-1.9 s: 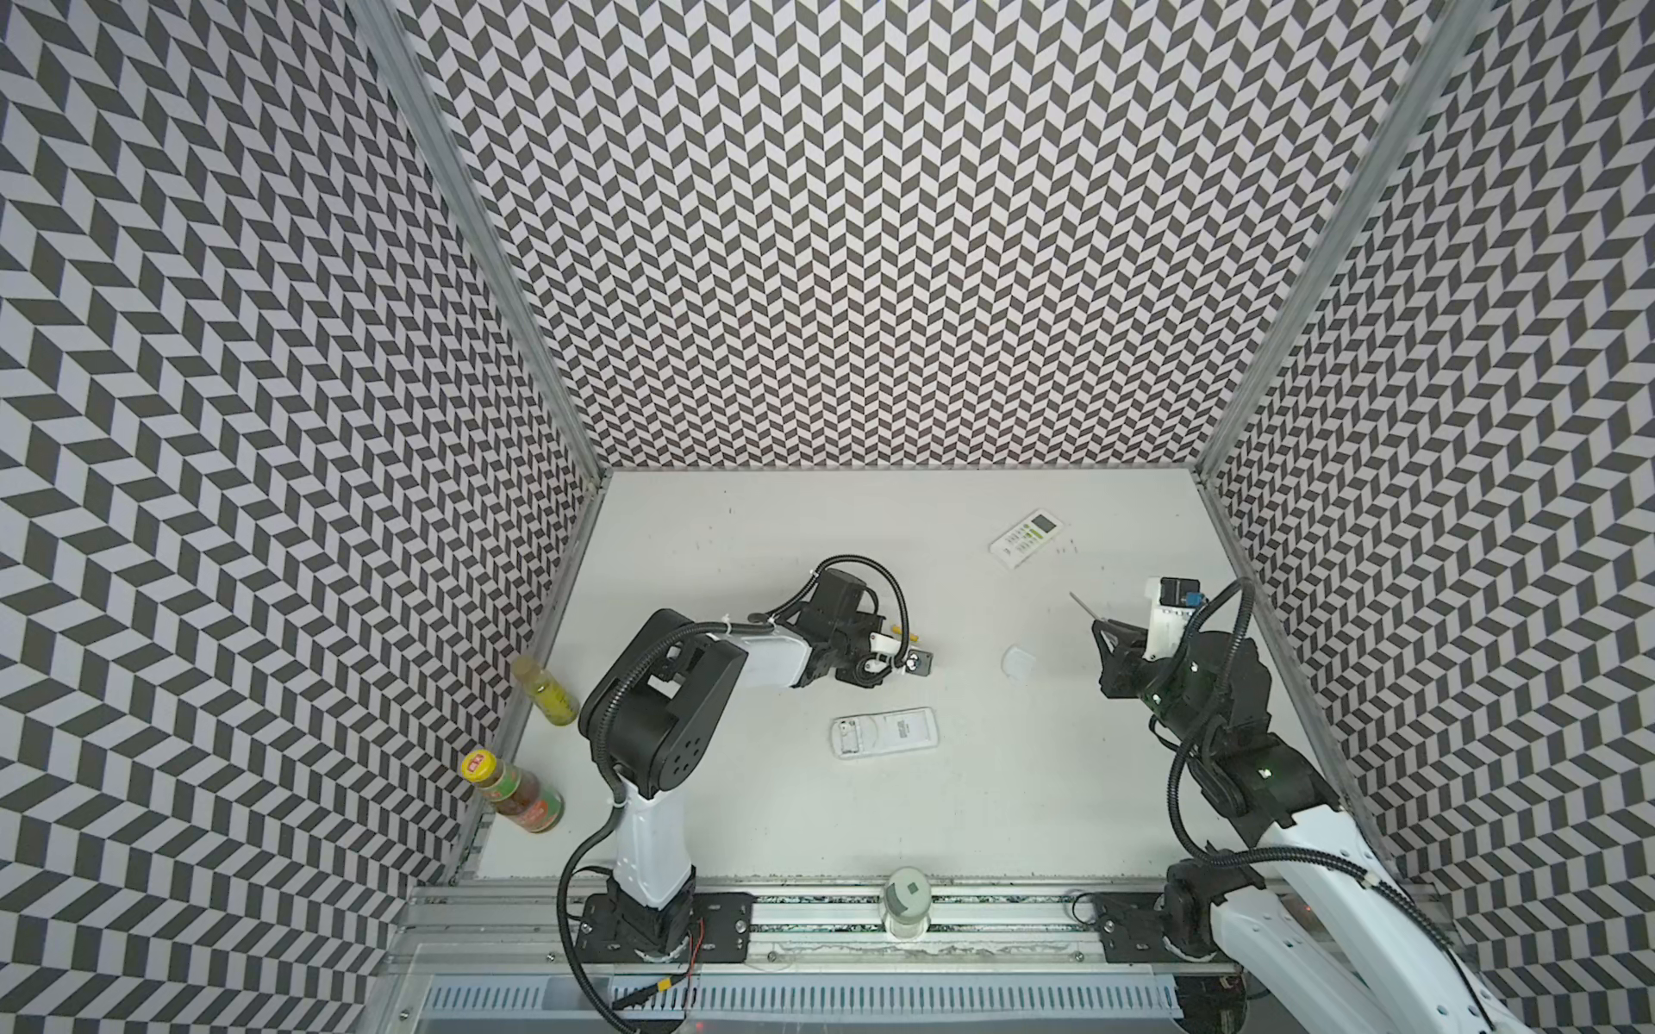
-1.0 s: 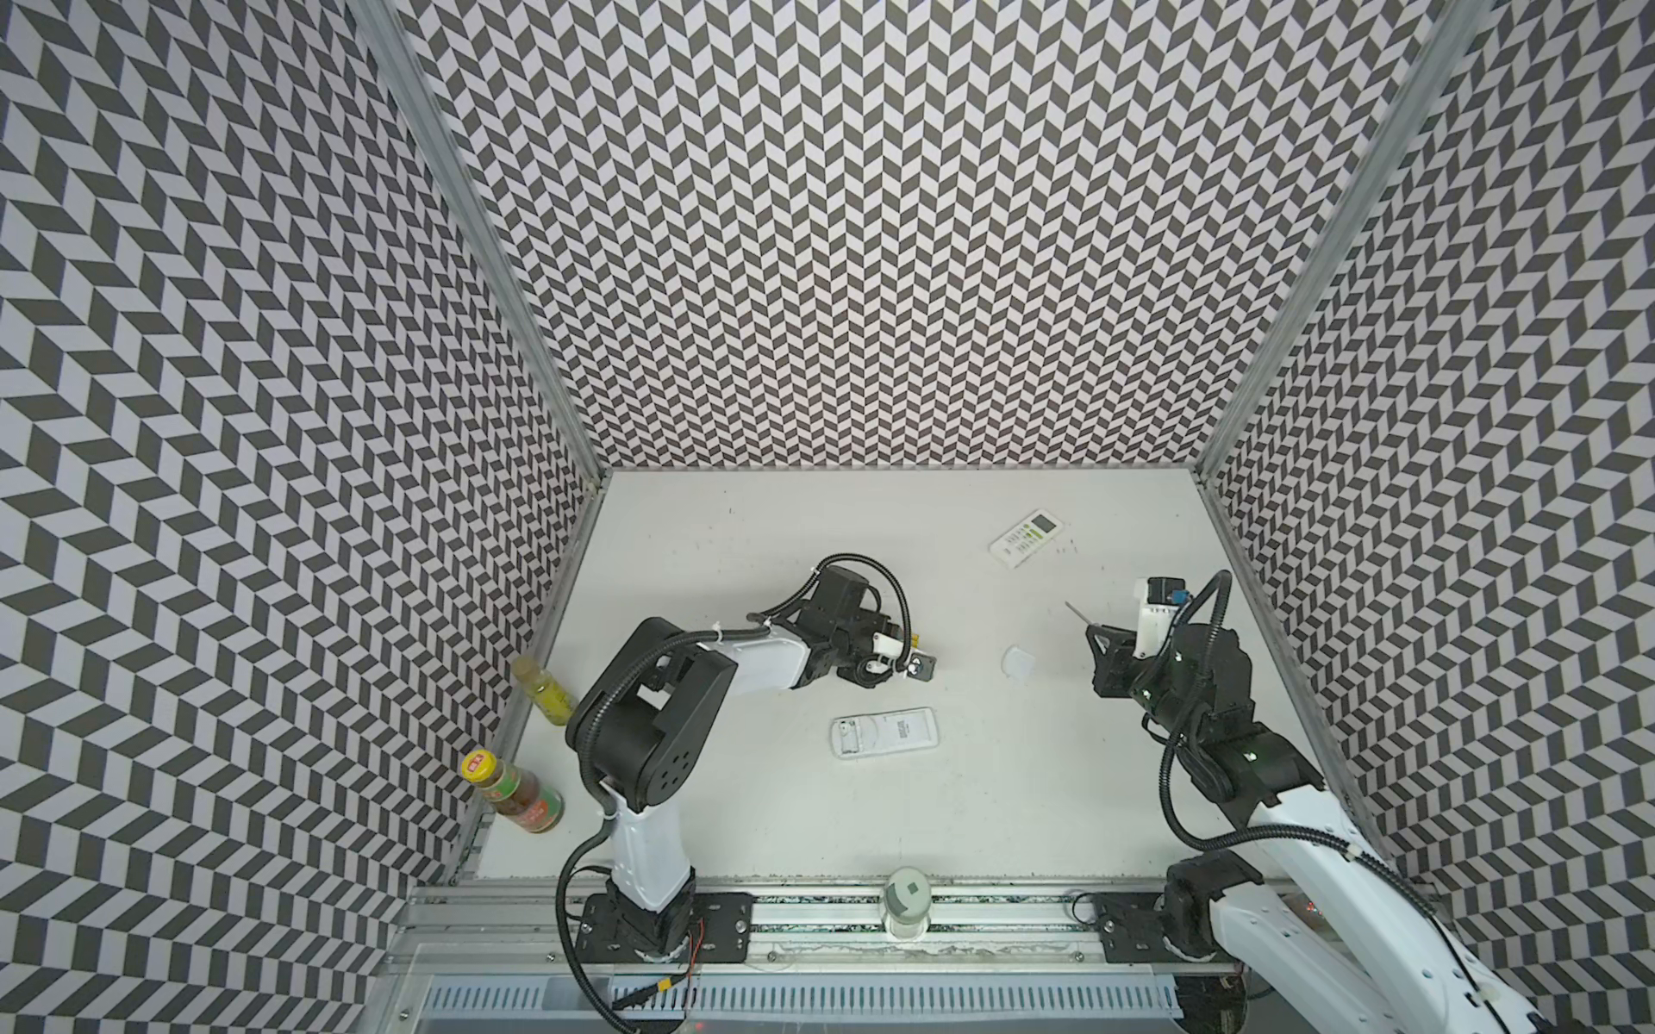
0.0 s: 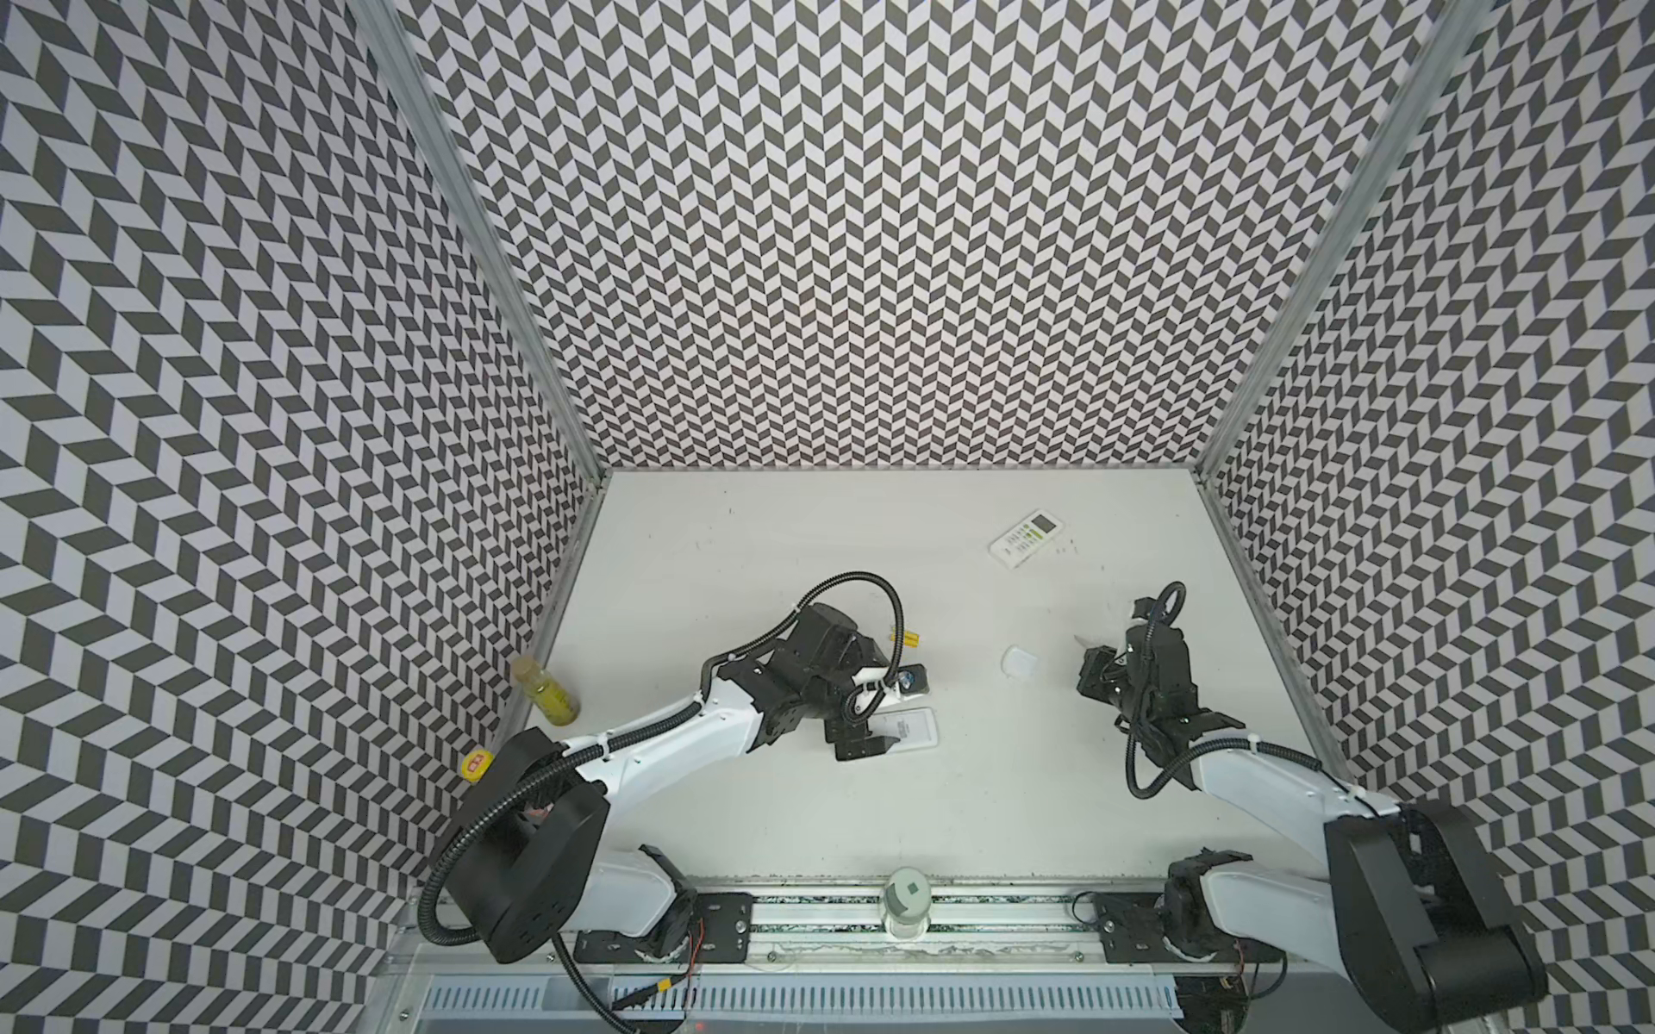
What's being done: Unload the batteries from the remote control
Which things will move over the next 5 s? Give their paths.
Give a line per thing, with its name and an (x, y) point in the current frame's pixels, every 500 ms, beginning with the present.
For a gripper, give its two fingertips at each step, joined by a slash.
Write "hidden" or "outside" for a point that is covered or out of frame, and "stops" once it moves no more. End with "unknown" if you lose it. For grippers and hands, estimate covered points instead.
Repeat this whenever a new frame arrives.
white remote control: (882, 732) (882, 732) (882, 732) (882, 732) (883, 734) (884, 730) (863, 718) (794, 667) (711, 602) (709, 615) hidden
clear-handled screwdriver: (1094, 662) (1074, 662) (1059, 669) stops
left gripper: (890, 747)/(887, 698) (873, 764)/(870, 712) (869, 770)/(866, 713) (878, 768)/(873, 713) (885, 756)/(877, 716) (887, 751)/(876, 712) (866, 738)/(852, 702) (803, 684)/(778, 655) (729, 612)/(694, 596) (732, 619)/(687, 601) (745, 613)/(693, 597)
right gripper: (1086, 662)/(1099, 654) (1072, 667)/(1084, 661) (1073, 660)/(1091, 645) (1097, 623)/(1099, 603) (1127, 655)/(1135, 603) stops

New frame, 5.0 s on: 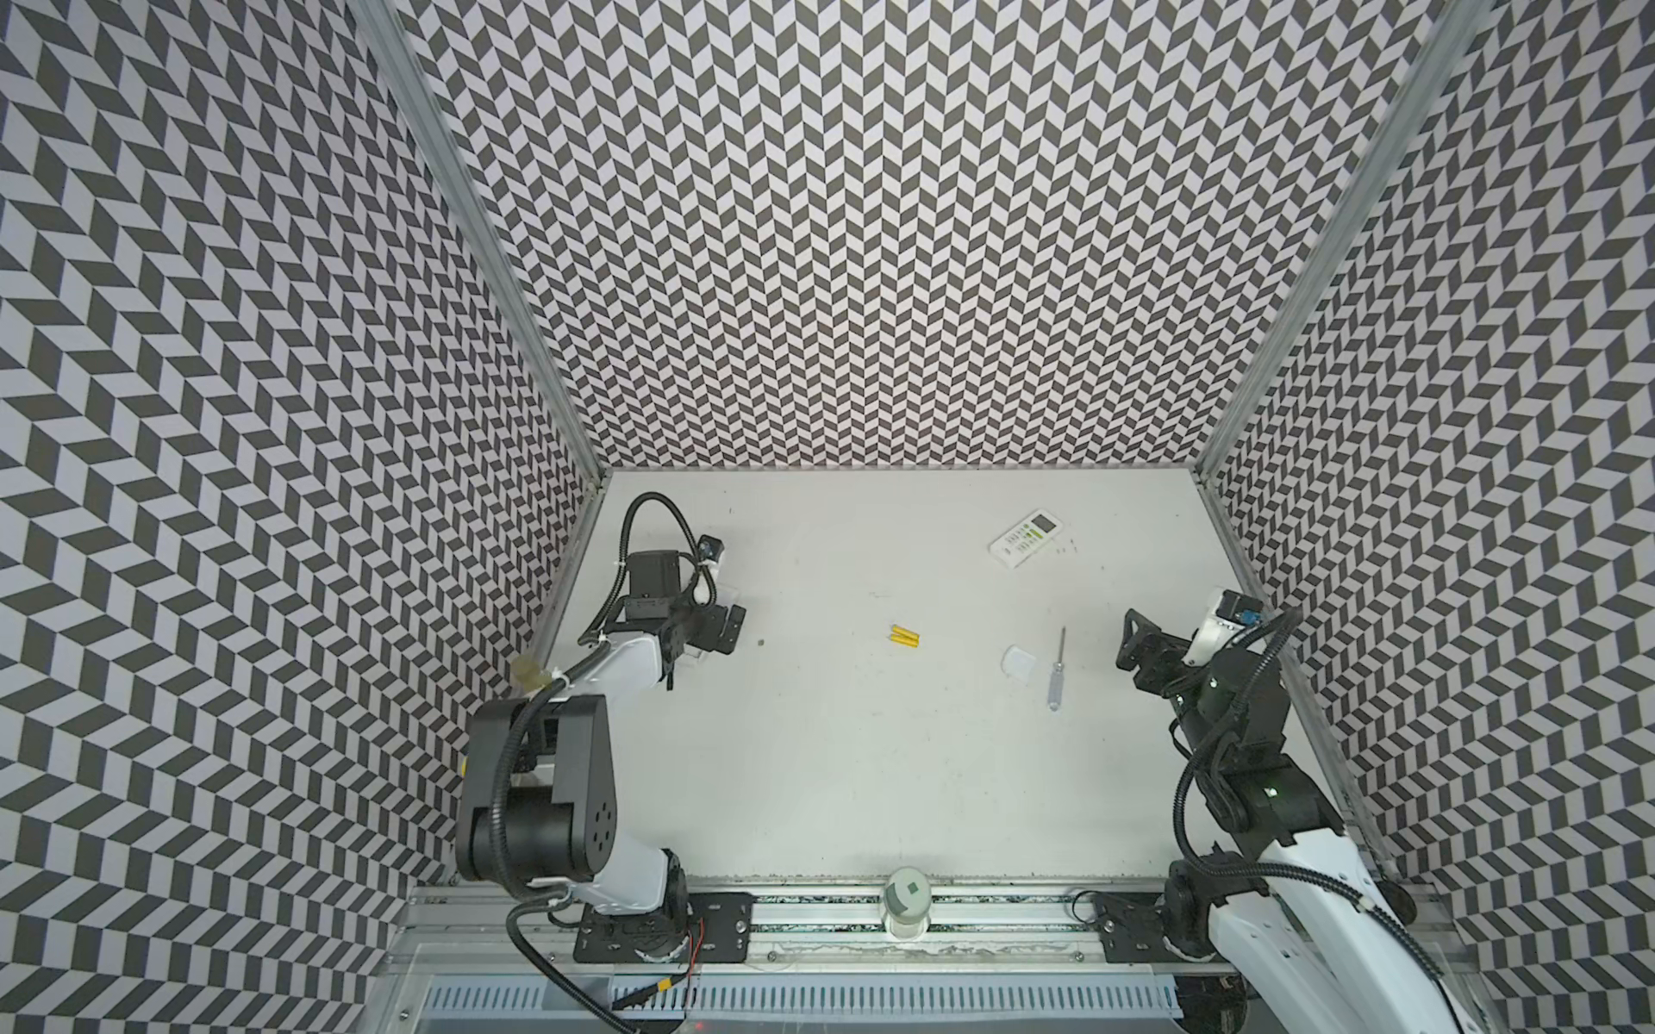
white remote control with green buttons: (1024, 538) (1024, 538) (1024, 538) hidden hidden hidden hidden (985, 545) (926, 584) (889, 642) (868, 673)
left gripper: (745, 613)/(693, 597) (768, 609)/(720, 594) (789, 610)/(742, 592) (797, 612)/(750, 592) (797, 611)/(750, 592) (797, 611)/(750, 592) (800, 610)/(756, 588) (805, 616)/(779, 579) (808, 632)/(812, 572) (809, 671)/(833, 607) (816, 695)/(835, 641)
right gripper: (1120, 659)/(1128, 610) (1075, 612)/(1086, 574) (1021, 564)/(1039, 531) (994, 554)/(1016, 527) (998, 554)/(1021, 532) (1001, 555)/(1026, 537) (999, 554)/(1027, 542) (975, 570)/(1004, 557) (931, 617)/(954, 586) (901, 675)/(920, 632) (887, 702)/(903, 656)

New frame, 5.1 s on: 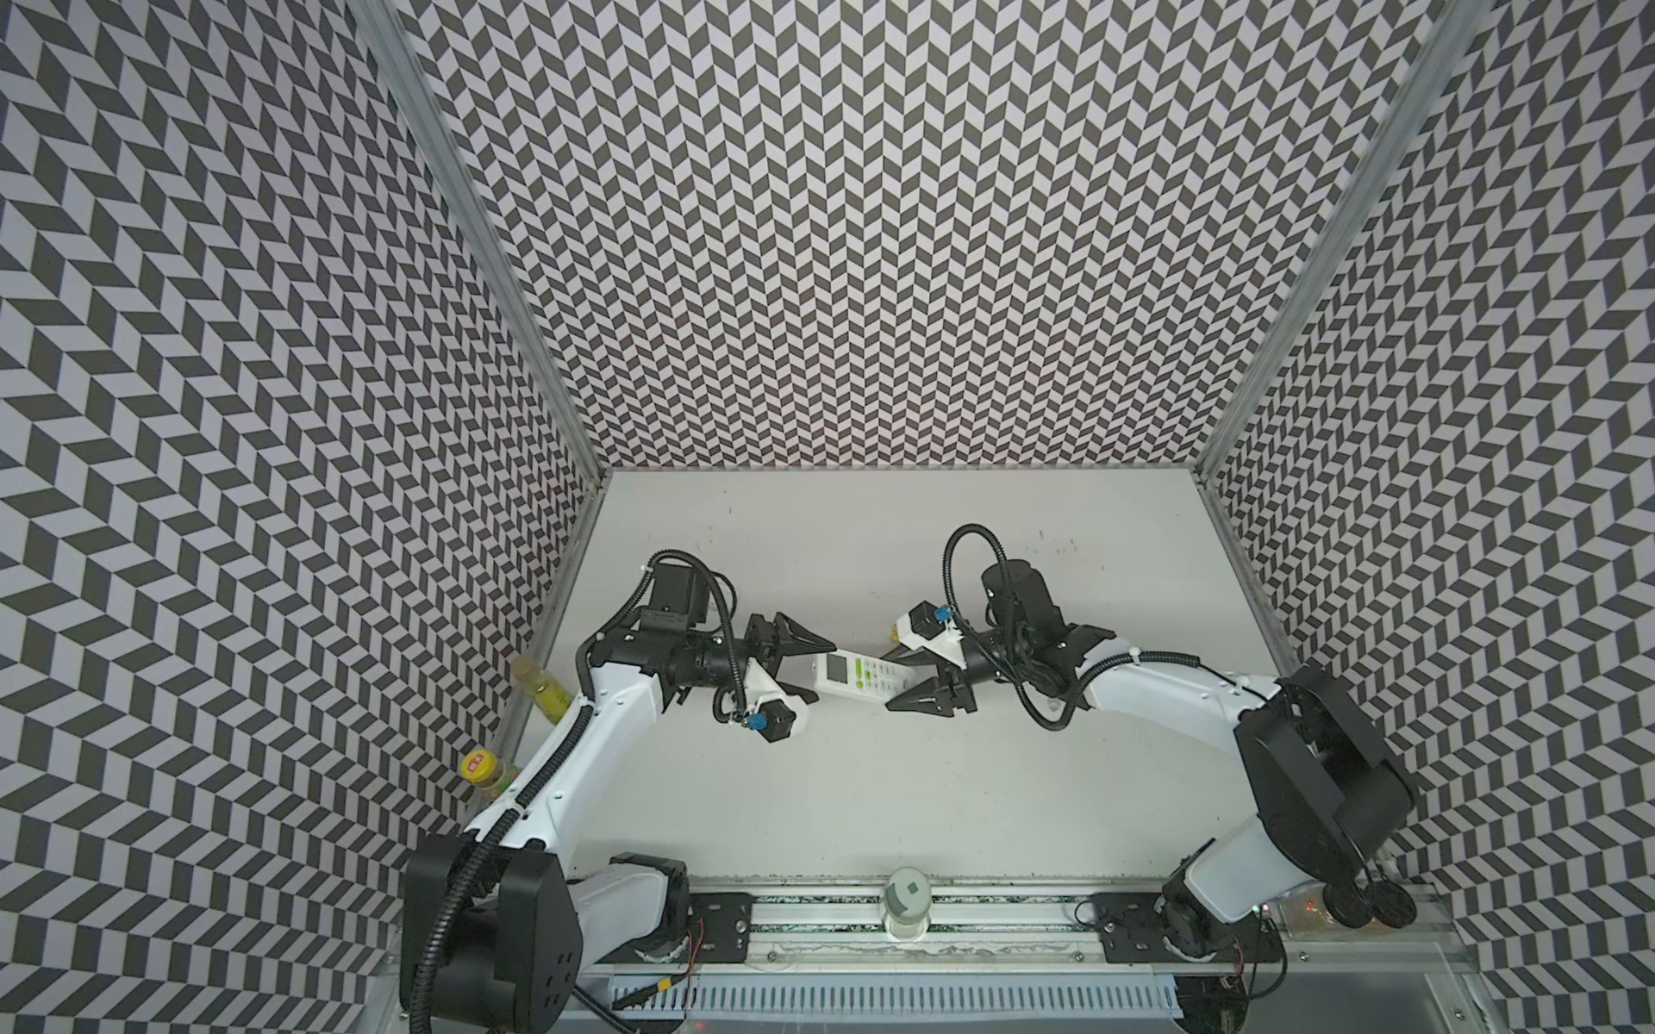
left gripper: (817, 698)/(835, 646) (815, 695)/(835, 662) (817, 698)/(838, 672) (814, 700)/(828, 680) (837, 662)/(836, 642) (855, 675)/(842, 652) (852, 702)/(836, 679) stops
right gripper: (884, 706)/(900, 659) (877, 708)/(887, 657) (877, 713)/(884, 659) (885, 690)/(886, 634) (924, 655)/(943, 609) (939, 669)/(962, 634) (928, 689)/(951, 663) (900, 693)/(923, 672) stops

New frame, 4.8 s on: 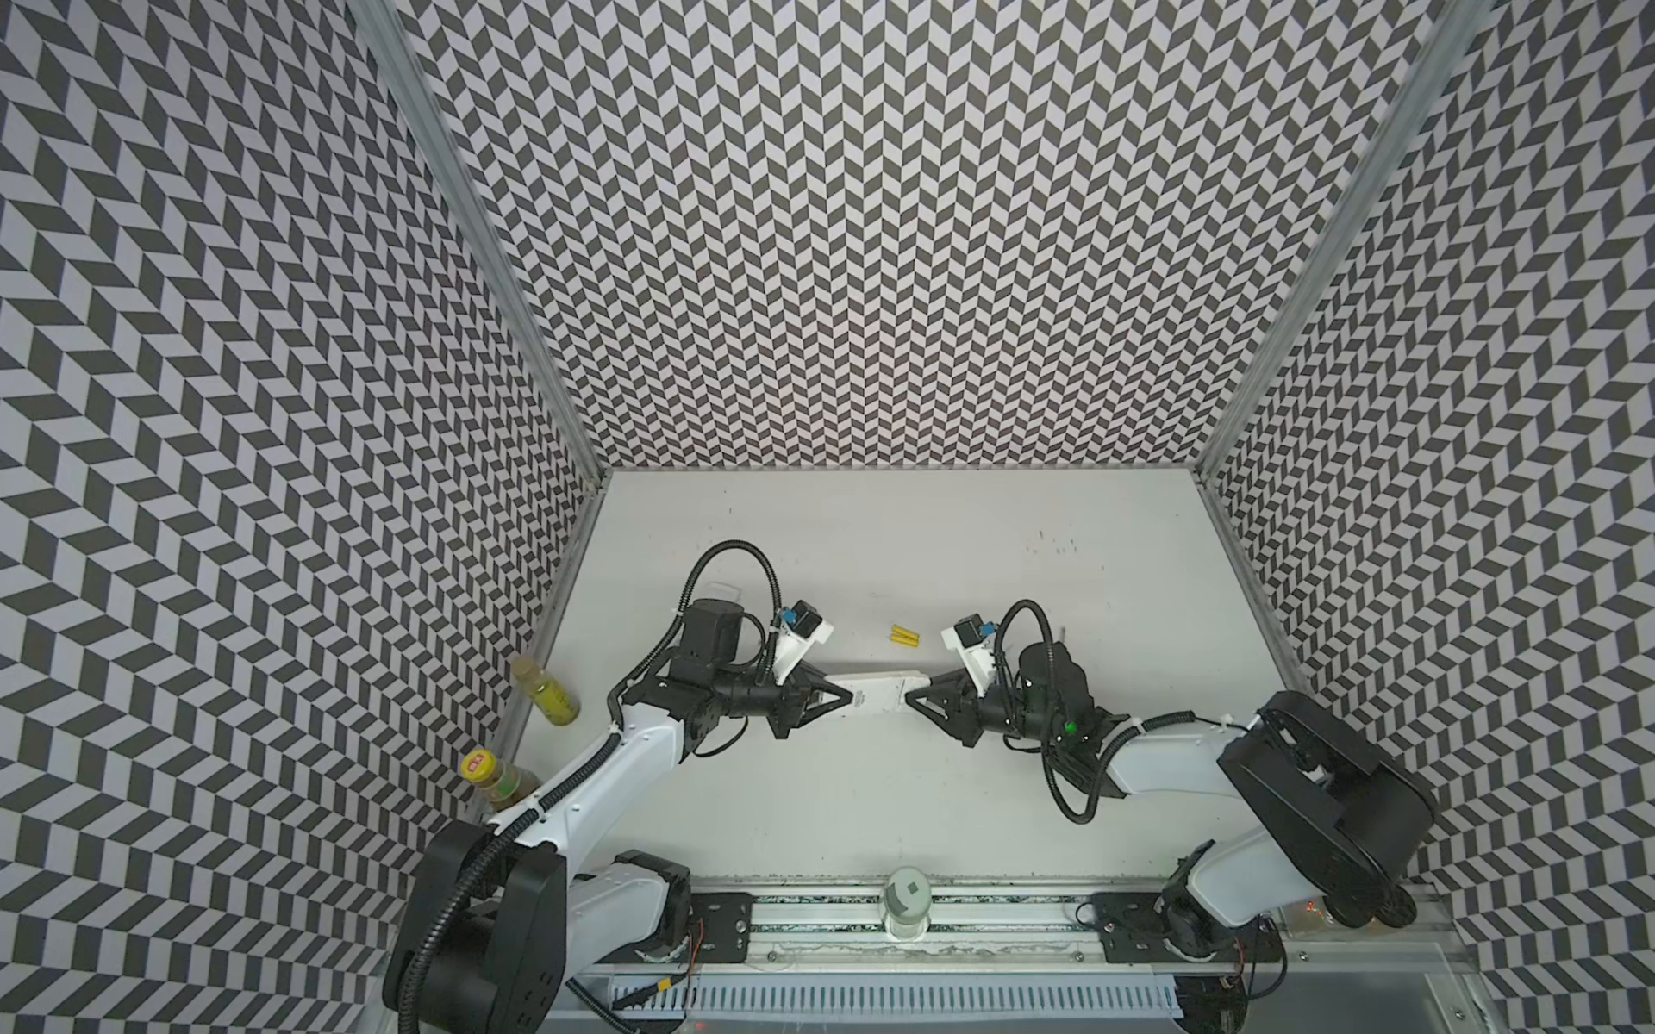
white remote control with green buttons: (877, 690) (877, 692) (879, 695) (879, 697) (881, 696) (861, 682) (852, 676) (853, 677) (849, 673) (817, 639) (809, 631)
white battery cover: (915, 690) (915, 692) (917, 695) (918, 697) (920, 696) (900, 680) (891, 674) (895, 675) (899, 673) (894, 670) (880, 659)
left gripper: (853, 698)/(840, 677) (853, 698)/(840, 677) (855, 700)/(840, 679) (856, 703)/(843, 680) (858, 701)/(843, 680) (845, 688)/(827, 670) (839, 684)/(821, 666) (840, 685)/(822, 667) (838, 683)/(820, 665) (813, 649)/(793, 633) (807, 641)/(786, 626)

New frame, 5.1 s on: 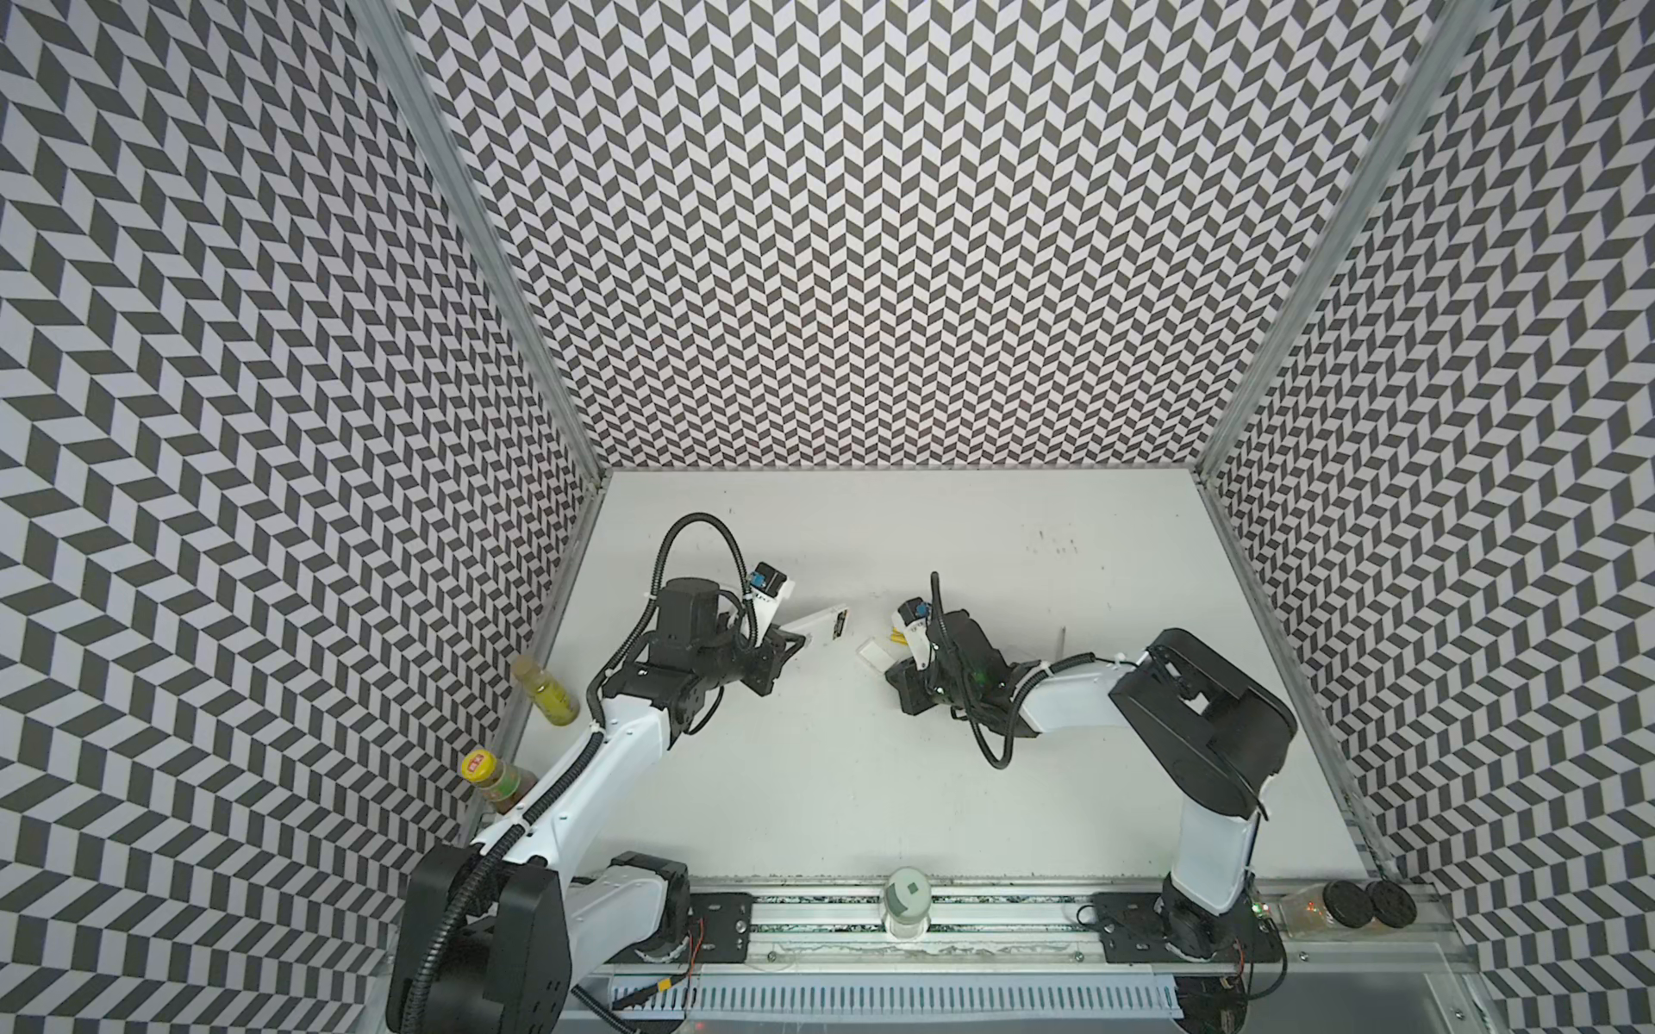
white remote control with green buttons: (809, 631) (819, 632) (837, 646) (877, 695) (877, 695) (877, 716) stops
clear-handled screwdriver: (1058, 670) hidden hidden (1058, 670) hidden hidden hidden (1032, 642) (974, 619) (925, 666) (901, 663)
white battery cover: (877, 657) (857, 634) (840, 615) stops
left gripper: (807, 641)/(786, 626) (814, 643)/(795, 627) (830, 656)/(812, 638) (869, 703)/(854, 680) (869, 703)/(856, 680) (848, 685)/(833, 664) (846, 667)/(825, 649) (834, 657)/(813, 646) (834, 664)/(811, 648) (841, 674)/(818, 634) (844, 671)/(824, 639)
right gripper: (884, 672)/(897, 662) (892, 641)/(906, 630) (922, 620)/(938, 610) (1023, 644)/(1044, 634) (1045, 672)/(1068, 664) (1045, 682)/(1068, 677) (1045, 680)/(1063, 677) (1026, 659)/(1040, 655) (978, 644)/(990, 635) (931, 683)/(944, 671) (912, 678)/(923, 668)

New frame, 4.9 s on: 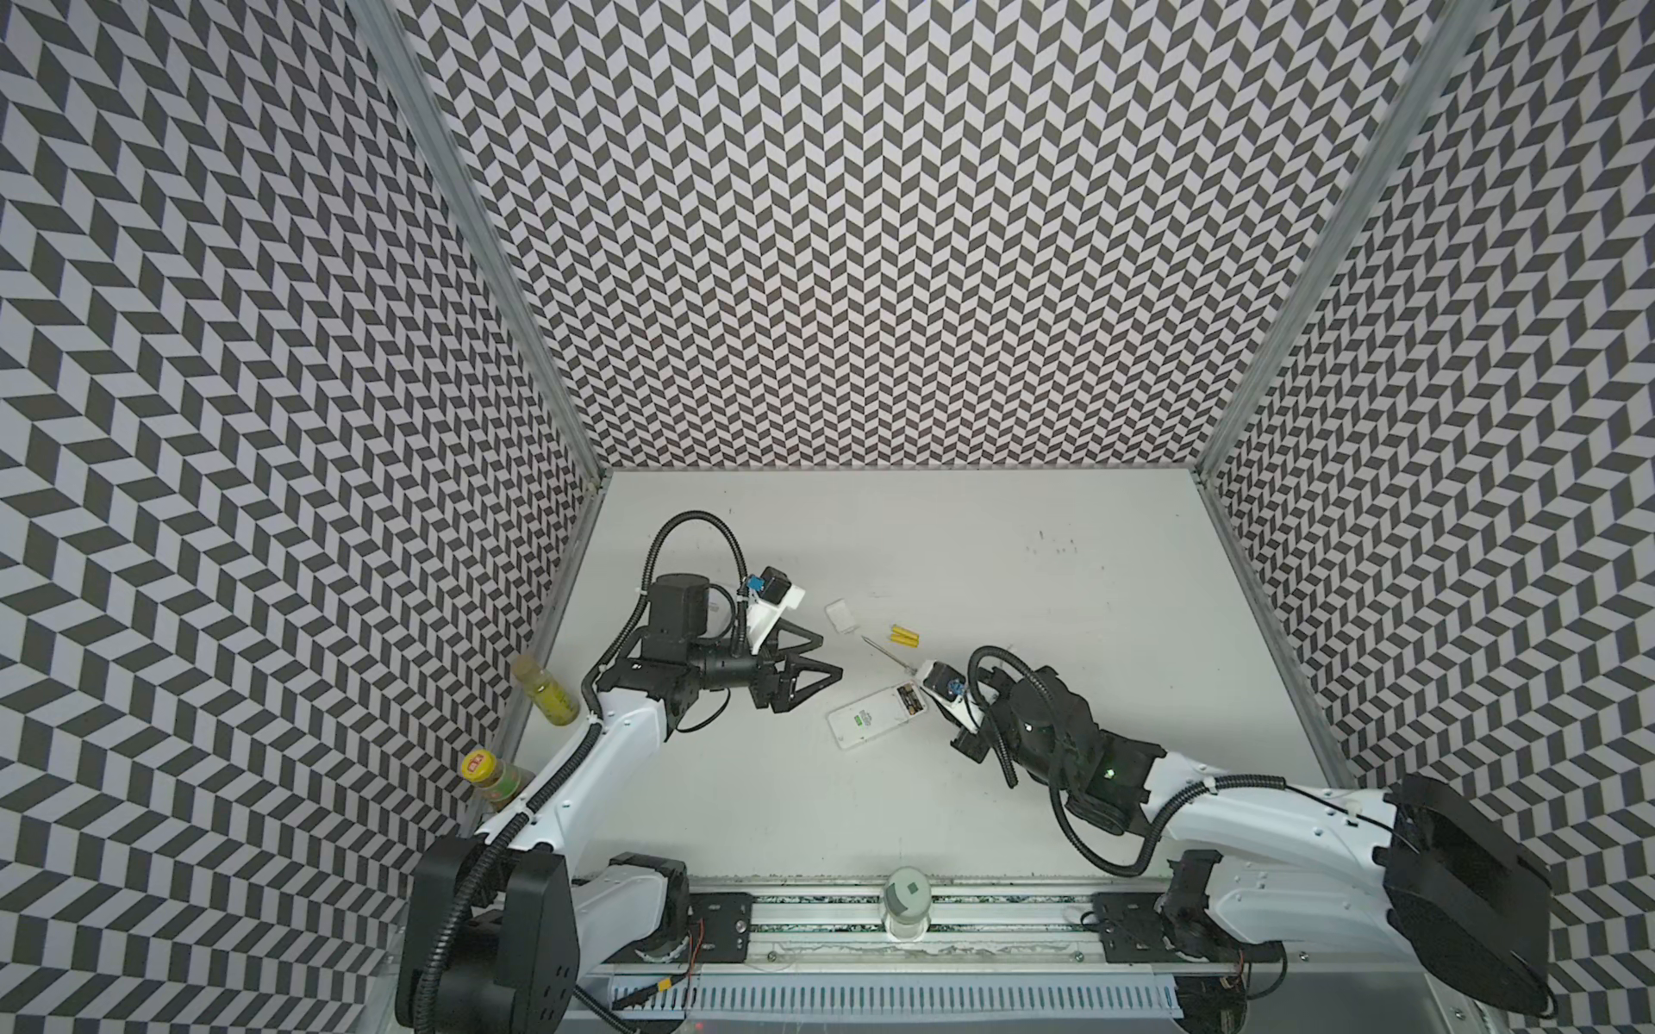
clear-handled screwdriver: (902, 662) (896, 666) (890, 670) (884, 675) (882, 675) (879, 672) (882, 675) (867, 651) (856, 636) stops
left gripper: (843, 672)/(822, 638) (846, 667)/(832, 642) (848, 662)/(841, 645) (851, 657)/(851, 649) (859, 664)/(856, 657) (859, 664)/(856, 657) (861, 667)/(861, 662) (840, 641)/(840, 636) (825, 628)/(825, 623) stops
right gripper: (913, 677)/(923, 667) (909, 681)/(921, 670) (904, 684)/(920, 674) (900, 688)/(918, 677) (900, 685)/(913, 675) (900, 682)/(910, 672) (900, 685)/(913, 670) (904, 687)/(947, 650) (921, 638)/(972, 589) (908, 633)/(959, 633) (926, 628)/(944, 613)

